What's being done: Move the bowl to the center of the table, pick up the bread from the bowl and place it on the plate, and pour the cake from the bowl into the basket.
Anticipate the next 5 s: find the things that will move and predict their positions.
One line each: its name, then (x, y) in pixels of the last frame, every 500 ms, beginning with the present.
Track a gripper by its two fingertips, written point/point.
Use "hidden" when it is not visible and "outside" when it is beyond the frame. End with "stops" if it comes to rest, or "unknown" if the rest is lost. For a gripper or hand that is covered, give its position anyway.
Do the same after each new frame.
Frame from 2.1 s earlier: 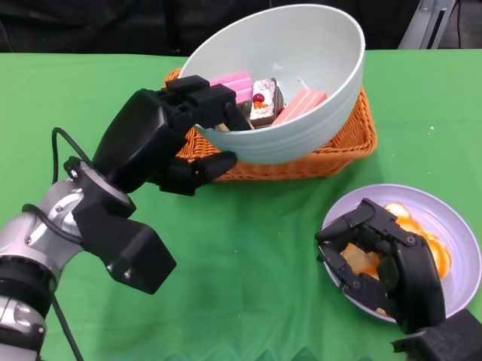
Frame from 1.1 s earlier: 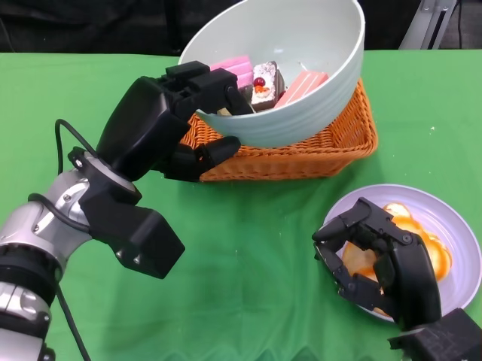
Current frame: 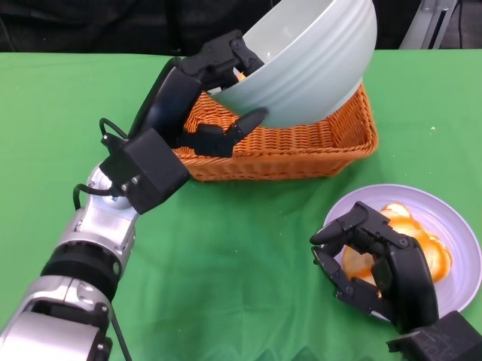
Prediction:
pale blue bowl: (295, 57) (285, 51) (276, 50) (273, 60) (272, 60) (267, 58) (255, 52) (245, 42) (249, 34) (248, 34) (232, 43)
salmon striped cake slice: hidden hidden hidden hidden (197, 86) (203, 109) (209, 132) stops
left gripper: (266, 113)/(264, 69) (258, 87)/(248, 50) (251, 67)/(233, 36) (240, 63)/(221, 40) (232, 57)/(213, 39) (222, 49)/(206, 41) (211, 39)/(196, 45) (209, 30)/(192, 38) (223, 33)/(198, 24) (227, 61)/(200, 26) (210, 103)/(189, 54)

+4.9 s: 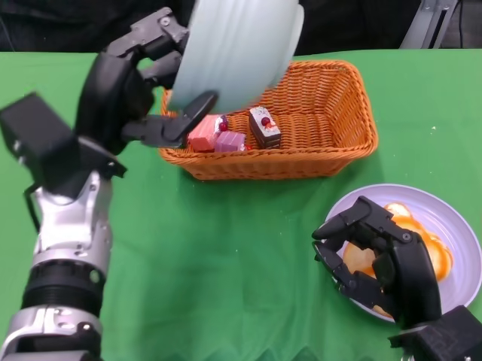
pale blue bowl: (235, 39) (221, 57) (199, 101) (186, 128) (180, 140) (193, 96) (218, 77) (240, 56) (224, 56) (227, 66) (237, 66)
yellow cake slice: hidden (176, 63) (160, 112) (158, 142) (156, 153) (167, 115) (186, 106) hidden hidden hidden hidden
left gripper: (215, 95)/(194, 44) (187, 135)/(167, 93) (167, 198)/(163, 170) (158, 226)/(160, 209) (153, 237)/(155, 227) (166, 196)/(167, 181) (194, 160)/(179, 123) (218, 129)/(200, 86) (219, 104)/(193, 65) (215, 91)/(188, 56) (215, 84)/(190, 51)
right gripper: (315, 243)/(313, 235) (319, 230)/(316, 224) (324, 226)/(322, 219) (325, 225)/(323, 219) (325, 226)/(324, 219) (322, 229)/(321, 222) (319, 233)/(317, 226) (316, 234)/(314, 226) (313, 234)/(311, 226) (311, 234)/(310, 226) (308, 235)/(306, 227)

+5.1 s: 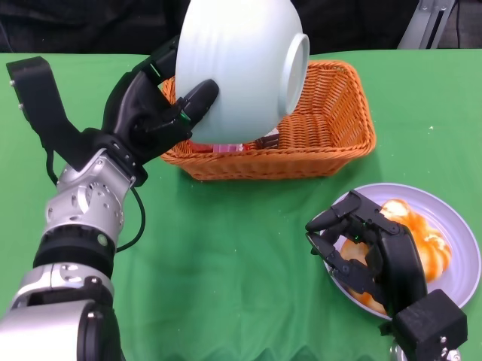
pale blue bowl: (240, 66) (236, 69) (232, 72) (231, 73) (244, 68) (256, 70) (257, 80) (224, 112) (197, 150) (179, 173) (169, 211)
yellow cake slice: hidden hidden hidden (202, 145) (187, 140) (193, 137) (195, 135) hidden hidden hidden (195, 135)
left gripper: (215, 83)/(190, 50) (211, 73)/(187, 54) (207, 63)/(183, 58) (208, 59)/(185, 58) (230, 74)/(205, 45) (233, 95)/(215, 51) (218, 133)/(213, 80) (183, 184)/(186, 151) (162, 226)/(171, 207) (153, 260)/(163, 253) (140, 295)/(151, 288)

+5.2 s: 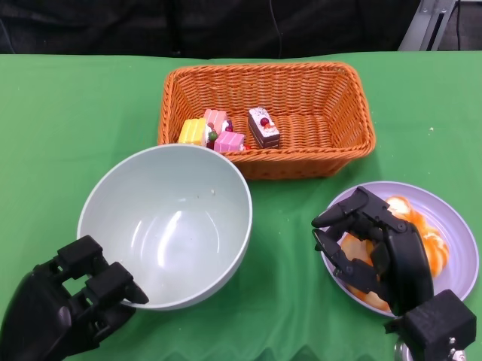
pale blue bowl: (165, 226) (166, 228) (167, 230) (169, 231) (173, 230) (172, 231) (159, 236) (162, 232) (170, 230) stops
left gripper: (135, 309)/(147, 302) (141, 313)/(158, 297) (148, 318)/(170, 292) (154, 333)/(173, 273) (150, 343)/(152, 231) (155, 272)/(143, 180) (161, 226)/(162, 194) (158, 231)/(164, 214) (163, 227)/(170, 213) (184, 238)/(190, 228) (190, 252)/(195, 245)
right gripper: (314, 230)/(312, 223) (313, 232)/(312, 225) (313, 234)/(312, 226) (313, 235)/(313, 227) (313, 236)/(313, 227) (312, 237)/(311, 229) (318, 247)/(316, 240) (322, 256)/(320, 249) (320, 243)/(318, 237) (312, 247)/(310, 240) (310, 253)/(306, 245)

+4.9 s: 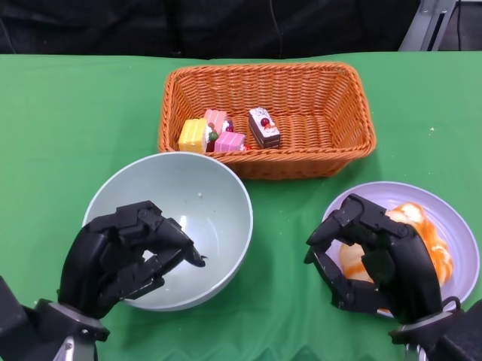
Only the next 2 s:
left gripper: (188, 250)/(193, 243) (197, 259)/(204, 253) (197, 262)/(204, 255) stops
right gripper: (311, 250)/(307, 243) (307, 261)/(304, 253) (306, 267)/(303, 259) (306, 271)/(302, 263) (307, 272)/(303, 264)

